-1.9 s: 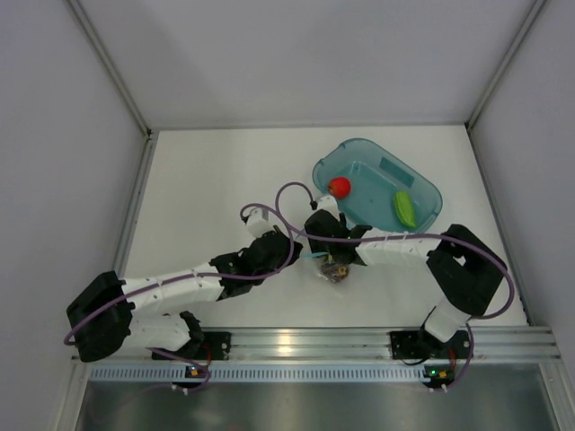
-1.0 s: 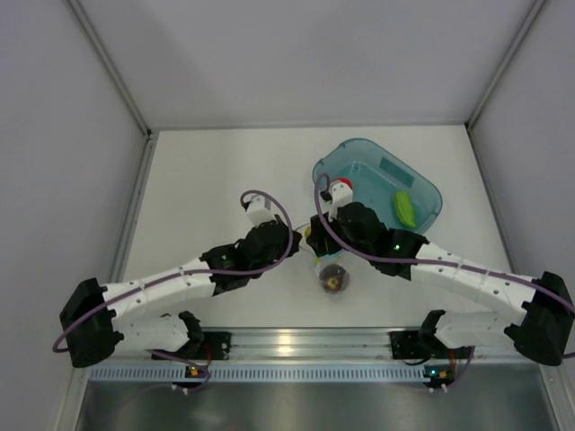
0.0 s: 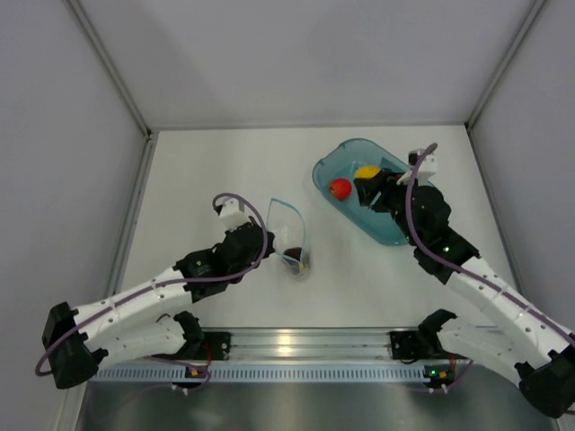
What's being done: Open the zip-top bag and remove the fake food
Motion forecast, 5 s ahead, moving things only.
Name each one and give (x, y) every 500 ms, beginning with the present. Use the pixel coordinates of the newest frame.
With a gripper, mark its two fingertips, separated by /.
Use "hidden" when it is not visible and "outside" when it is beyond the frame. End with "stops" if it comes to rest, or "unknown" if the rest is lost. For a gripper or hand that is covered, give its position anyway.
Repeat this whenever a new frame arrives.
clear zip-top bag: (289, 239) (282, 240) (284, 238) (284, 235) (284, 240) (286, 252) (286, 255) (295, 257) (304, 262) (308, 274) (310, 279)
yellow pear: (367, 174) (391, 201) (385, 206) (383, 207) hidden (383, 207) stops
dark purple apple: (295, 259) (275, 257) (278, 255) (279, 254) (280, 260) (283, 272) (285, 269) (300, 267) (313, 270) (313, 280) (313, 287)
robot's left gripper: (271, 235)/(271, 235) (267, 230)/(267, 230) (269, 229)/(269, 229) (268, 225)/(268, 225) (268, 230)/(268, 230) (276, 234)/(276, 234) (271, 236)/(271, 236) (271, 234)/(271, 234) (282, 243)/(282, 243) stops
robot's right gripper: (358, 179)/(376, 180) (381, 186)/(401, 192) (372, 185)/(401, 193) (344, 201)/(355, 201) (297, 226)/(305, 223) (281, 226)/(287, 225) (282, 237)/(286, 236) (312, 227)/(315, 226) (303, 250)/(309, 247) (302, 267)/(318, 259) (300, 280)/(322, 269)

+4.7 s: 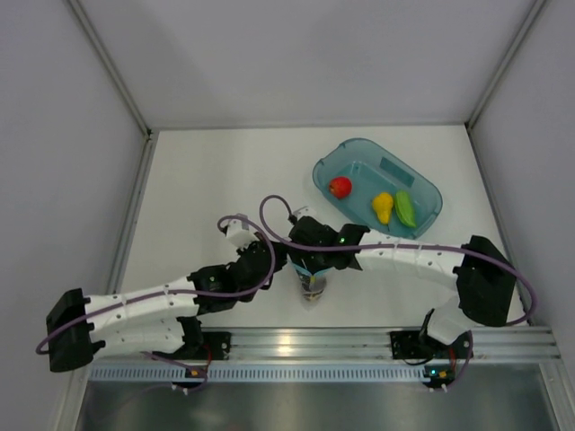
clear zip-top bag: (309, 277) (310, 281) (311, 283) (313, 281) (316, 277) (316, 269) (306, 256) (283, 244) (254, 236) (224, 225) (206, 213)
dark purple apple: (313, 285) (313, 288) (313, 291) (314, 288) (314, 277) (310, 261) (308, 239) (325, 212) (350, 193) (376, 183) (385, 178)
robot's left gripper: (286, 244)/(286, 244) (284, 249)/(284, 249) (282, 255)/(282, 255) (284, 253)/(284, 253) (286, 249)/(286, 249) (289, 245)/(289, 245) (282, 241)/(282, 241) (256, 231)/(256, 231) (228, 218)/(228, 218) (199, 219)/(199, 219) (177, 203)/(177, 203)
robot's right gripper: (300, 273)/(321, 262) (299, 284)/(321, 273) (296, 288)/(321, 276) (300, 289)/(322, 278) (299, 276)/(321, 263) (293, 260)/(314, 244) (289, 251)/(308, 233) (334, 192)/(359, 188) (359, 173)/(383, 176) (357, 171)/(388, 173) (372, 177)/(402, 180)

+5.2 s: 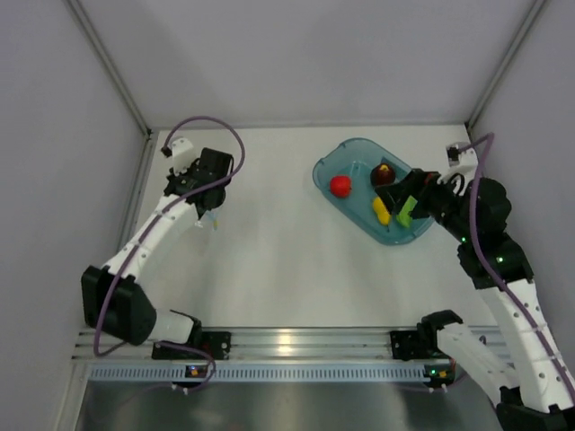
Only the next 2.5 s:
clear zip-top bag: (203, 208) (206, 207) (217, 199) (223, 196) stops
robot's left gripper: (181, 193)/(181, 193) (196, 179)/(213, 173) (180, 166)/(212, 150) (152, 211)/(188, 201) (126, 246)/(166, 238) (117, 258)/(157, 250)
robot's right gripper: (378, 187)/(406, 186) (384, 204)/(412, 199) (393, 210)/(426, 209) (410, 217)/(447, 215) (430, 225)/(471, 224) (439, 230)/(482, 230)

